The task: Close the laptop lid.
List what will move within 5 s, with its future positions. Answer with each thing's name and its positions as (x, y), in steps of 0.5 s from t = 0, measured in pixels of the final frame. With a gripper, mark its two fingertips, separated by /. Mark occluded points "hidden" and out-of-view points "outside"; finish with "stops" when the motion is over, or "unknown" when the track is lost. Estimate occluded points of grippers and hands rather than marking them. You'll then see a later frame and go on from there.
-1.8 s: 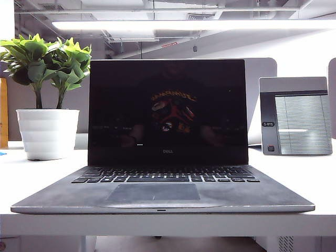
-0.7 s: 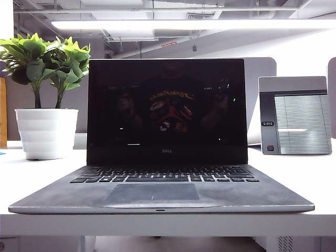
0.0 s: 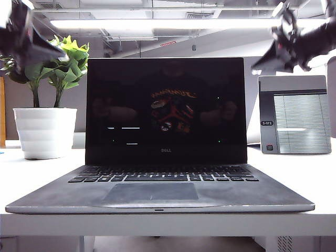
Dell laptop lid: (166, 111) (166, 111) (166, 111) (166, 110) (166, 109) (167, 108) (167, 106) (166, 106) (166, 108) (166, 116) (165, 125)
robot's left gripper: (61, 52)/(61, 52) (78, 83)/(78, 83) (90, 78)/(90, 78) (95, 76)/(95, 76) (93, 66)/(93, 66) (99, 66)/(99, 66) (107, 70)/(107, 70) (105, 80)/(105, 80) (100, 87)/(100, 87) (90, 104)/(90, 104) (93, 114)/(93, 114)
robot's right gripper: (250, 67)/(250, 67) (240, 76)/(240, 76) (238, 71)/(238, 71) (236, 69)/(236, 69) (237, 64)/(237, 64) (236, 66)/(236, 66) (234, 72)/(234, 72) (237, 85)/(237, 85) (239, 99)/(239, 99) (243, 115)/(243, 115) (253, 128)/(253, 128)

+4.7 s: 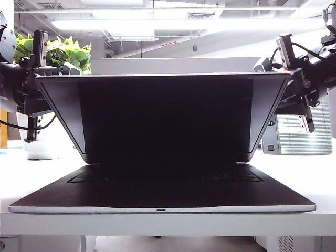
Dell laptop lid: (165, 119) (165, 128) (165, 155) (165, 164) (164, 180) stops
robot's left gripper: (89, 109)/(89, 109) (92, 118)/(92, 118) (82, 138)/(82, 138) (73, 168)/(73, 168) (85, 157)/(85, 157) (100, 93)/(100, 93) outside outside outside stops
robot's right gripper: (246, 120)/(246, 120) (256, 131)/(256, 131) (271, 158)/(271, 158) (272, 160)/(272, 160) (262, 146)/(262, 146) (240, 79)/(240, 79) (248, 8)/(248, 8) outside outside stops

